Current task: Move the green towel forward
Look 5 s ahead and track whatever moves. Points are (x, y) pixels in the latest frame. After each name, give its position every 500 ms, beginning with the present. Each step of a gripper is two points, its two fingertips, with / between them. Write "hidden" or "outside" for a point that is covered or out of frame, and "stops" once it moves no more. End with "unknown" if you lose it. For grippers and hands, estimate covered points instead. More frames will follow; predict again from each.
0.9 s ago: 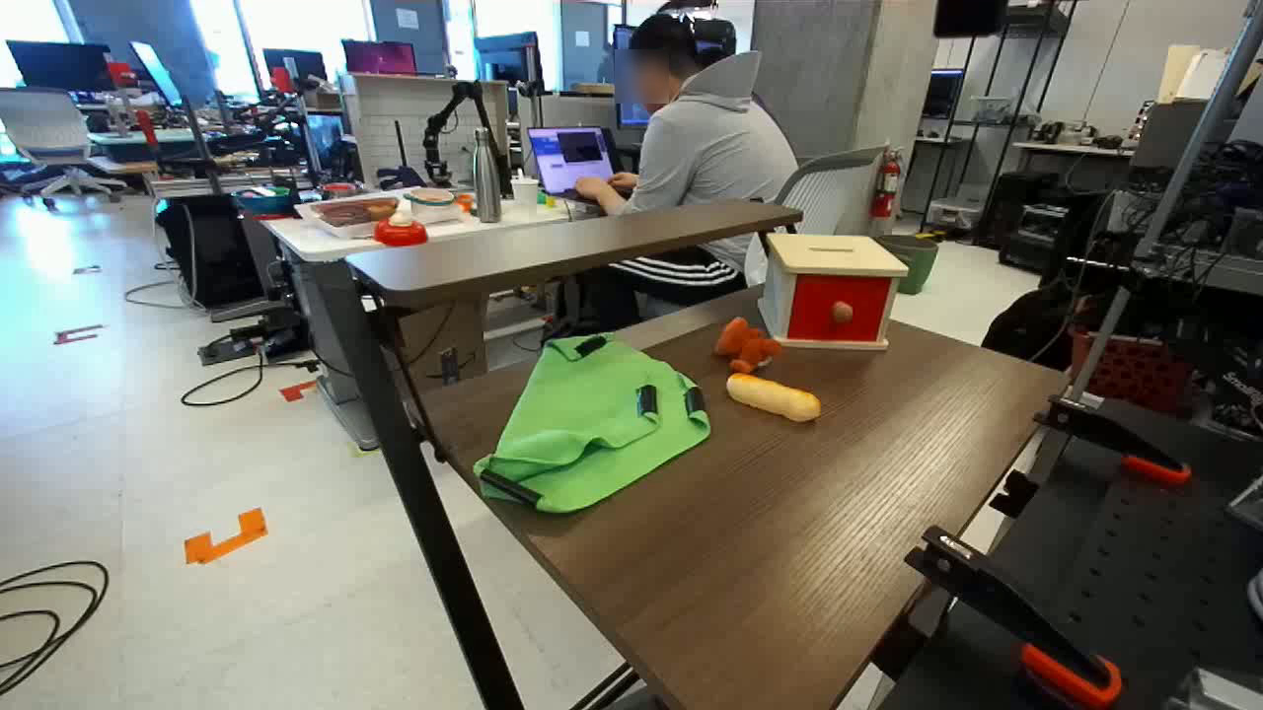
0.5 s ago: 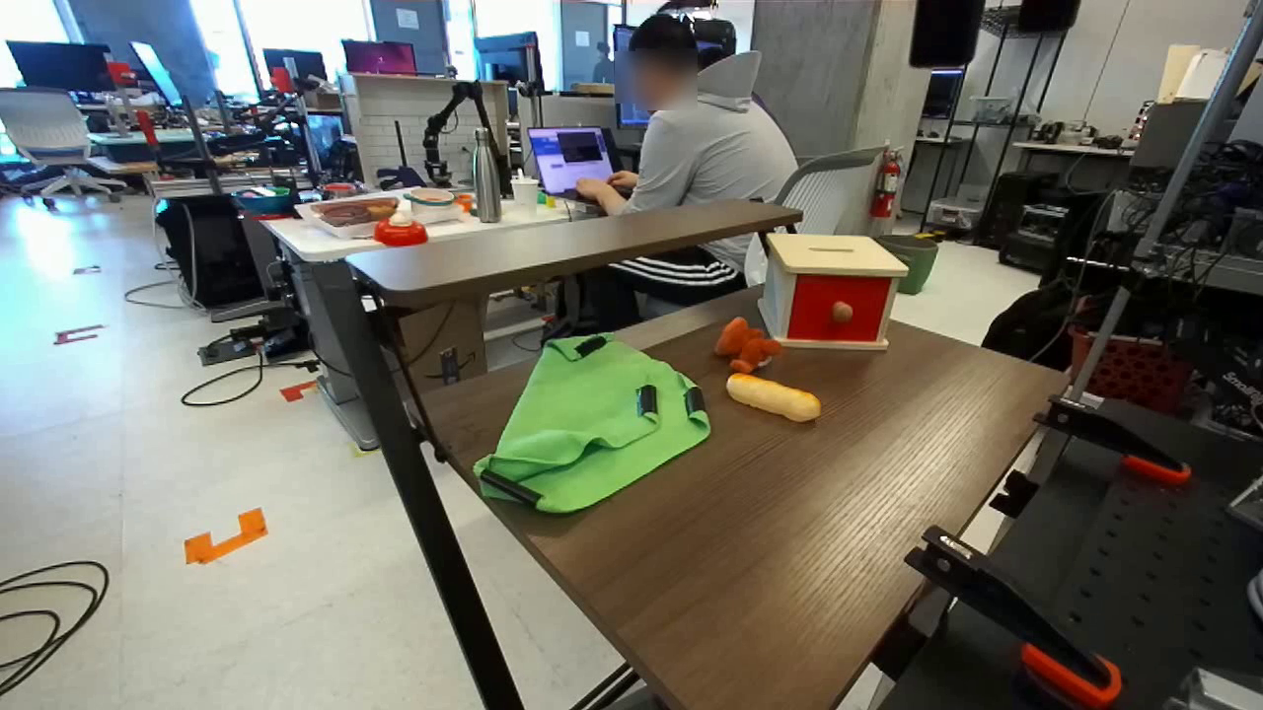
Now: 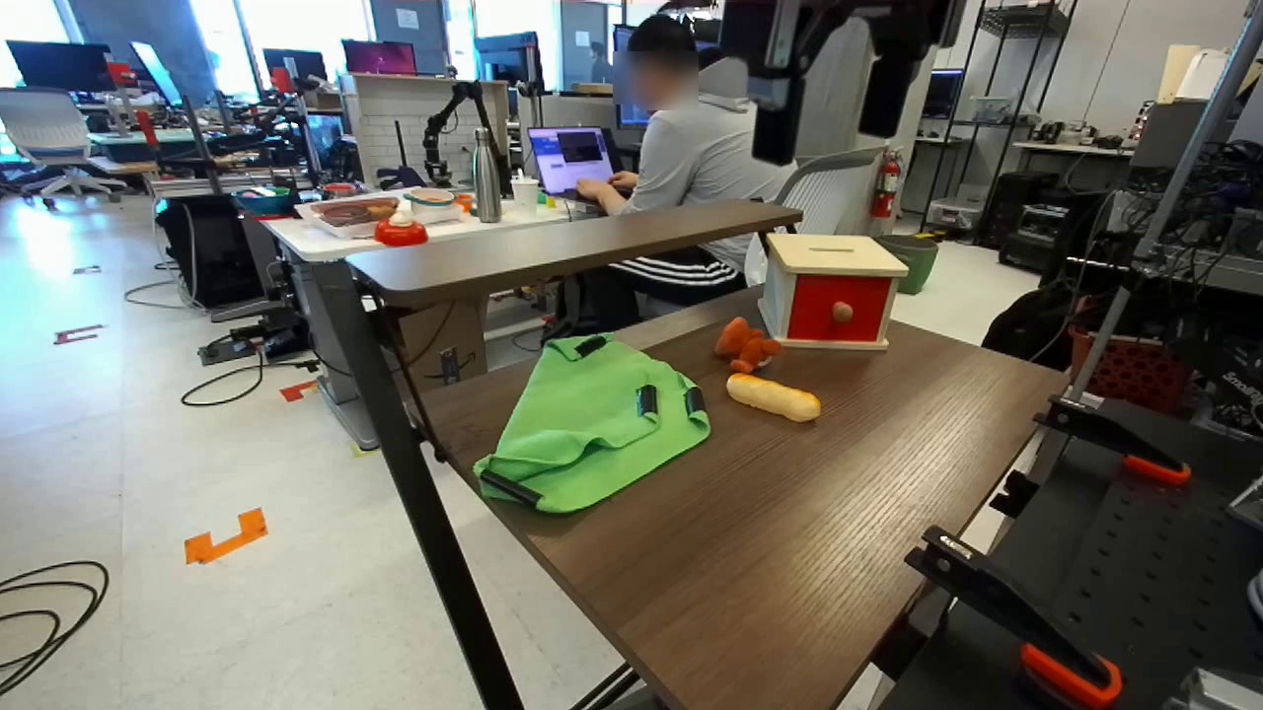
green towel: (592, 426) (592, 426) (592, 426) (592, 426) (592, 426) (594, 430) (596, 434) (649, 463) (702, 491) (758, 518) (776, 527)
black robot gripper: (774, 160)/(876, 134) (665, 235)/(760, 212) (596, 302)/(691, 284) (571, 361)/(659, 341) (574, 398)/(659, 373) (577, 418)/(659, 392) (580, 438)/(659, 412) (635, 468)/(706, 436) (690, 499)/(753, 459) (753, 524)/(806, 476) (761, 514)/(814, 447)

